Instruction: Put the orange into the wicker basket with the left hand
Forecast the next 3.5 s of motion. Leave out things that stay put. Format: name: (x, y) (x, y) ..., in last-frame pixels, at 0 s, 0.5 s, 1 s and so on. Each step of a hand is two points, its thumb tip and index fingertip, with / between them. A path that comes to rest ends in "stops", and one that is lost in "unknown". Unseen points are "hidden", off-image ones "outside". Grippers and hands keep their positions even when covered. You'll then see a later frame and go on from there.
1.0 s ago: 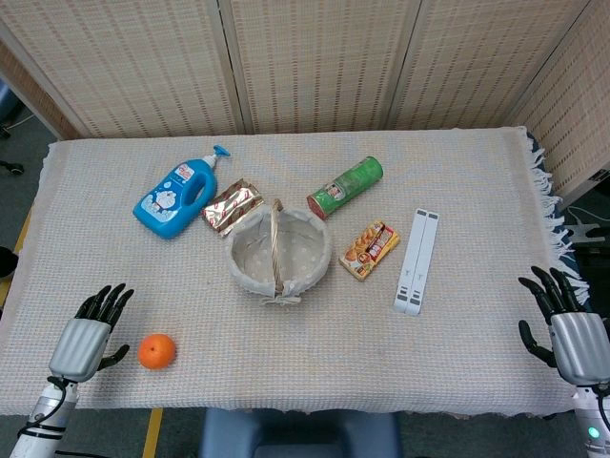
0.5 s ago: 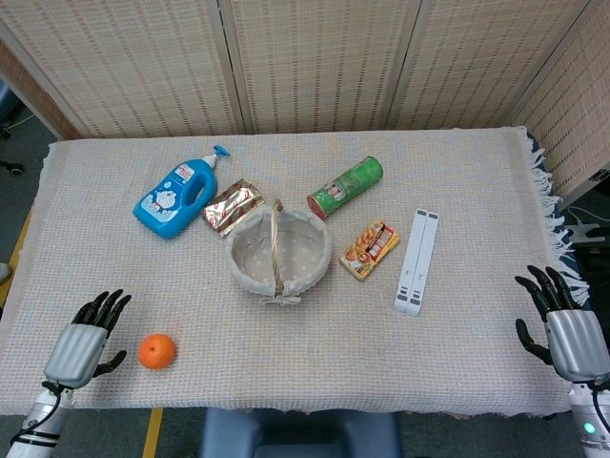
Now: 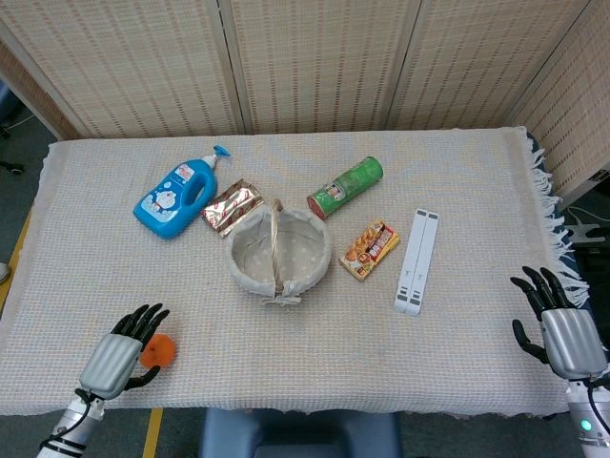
orange: (156, 351) (156, 351) (158, 352) (157, 341) (163, 285) (212, 258) (244, 251) (280, 256)
left hand: (158, 367)/(169, 311) (174, 369)/(184, 315) (177, 364)/(184, 315) (178, 350)/(179, 324) (185, 292)/(184, 273) (233, 266)/(232, 248) (262, 260)/(265, 223) (257, 257)/(266, 211)

